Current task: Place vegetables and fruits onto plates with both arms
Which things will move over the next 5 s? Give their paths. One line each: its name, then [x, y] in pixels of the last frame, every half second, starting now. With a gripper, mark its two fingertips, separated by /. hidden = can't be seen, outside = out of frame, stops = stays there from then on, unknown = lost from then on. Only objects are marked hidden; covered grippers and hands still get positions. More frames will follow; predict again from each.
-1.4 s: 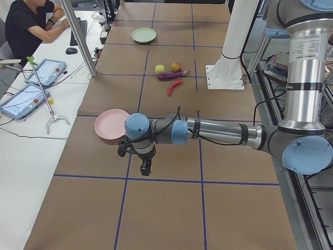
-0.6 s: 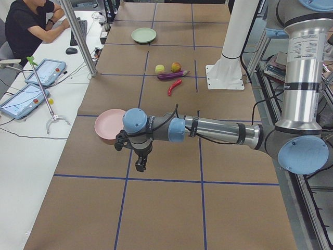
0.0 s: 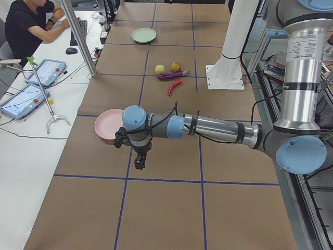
red-orange round fruit: [176, 67] [176, 67] [176, 67] [176, 67] [176, 67] [176, 67] [176, 67] [177, 67] [166, 49] [155, 31] [147, 30]
robot's left gripper: [143, 167]/[149, 149] [144, 168]/[150, 151] [143, 166]/[149, 149] [143, 166]/[149, 149] [143, 166]/[149, 149] [144, 167]/[150, 150] [144, 167]/[150, 150] [145, 165]/[150, 148] [146, 140]/[149, 126] [158, 106]/[156, 94] [175, 88]/[168, 79]
robot's right gripper: [171, 6]/[169, 3] [172, 10]/[169, 6] [169, 18]/[168, 15] [165, 34]/[165, 32] [168, 54]/[170, 50] [170, 67]/[173, 61] [174, 70]/[177, 63] [174, 72]/[177, 65] [170, 59]/[172, 52] [153, 37]/[154, 30] [140, 34]/[141, 27]

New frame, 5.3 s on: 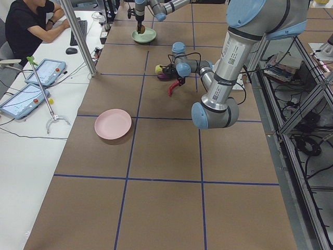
red chili pepper: [174, 86] [174, 86] [163, 90] [145, 96] [127, 103] [117, 115] [110, 123] stops
yellow-green round fruit: [160, 69] [160, 69] [160, 69] [160, 69] [160, 69] [160, 69] [159, 66] [155, 55] [152, 45] [147, 40] [142, 36]
robot's left gripper: [180, 86]/[173, 79] [181, 87]/[176, 82] [175, 84]/[173, 82] [155, 86]/[154, 84] [135, 104]/[134, 102] [123, 120]/[123, 118] [117, 124]/[117, 122] [123, 112]/[123, 103] [155, 90]/[153, 80] [170, 78]/[168, 69] [173, 78]/[171, 69]
robot's right gripper: [140, 34]/[141, 28] [142, 36]/[142, 29] [144, 43]/[145, 37] [151, 58]/[154, 53] [158, 69]/[162, 63] [161, 73]/[164, 66] [158, 75]/[161, 68] [159, 72]/[160, 67] [153, 53]/[154, 48] [143, 42]/[144, 36] [141, 41]/[141, 36]

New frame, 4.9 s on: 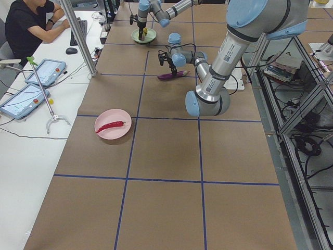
purple eggplant: [172, 76] [170, 74] [168, 72] [145, 88] [116, 109] [111, 120] stops
robot's left gripper: [173, 78]/[171, 69] [176, 79]/[174, 71] [175, 76]/[174, 73] [147, 87]/[146, 84] [120, 113]/[120, 110] [113, 120]/[114, 113] [123, 118]/[124, 107] [136, 132]/[140, 119] [143, 153]/[149, 138] [149, 158]/[155, 142] [151, 158]/[157, 142]
robot's right gripper: [141, 41]/[141, 36] [140, 38]/[141, 31] [142, 30]/[144, 25] [155, 22]/[156, 18] [160, 19]/[161, 16] [161, 19]/[162, 16] [161, 19]/[162, 16] [166, 14]/[167, 10] [172, 11]/[172, 7] [173, 8]/[172, 4] [172, 6]/[171, 2]

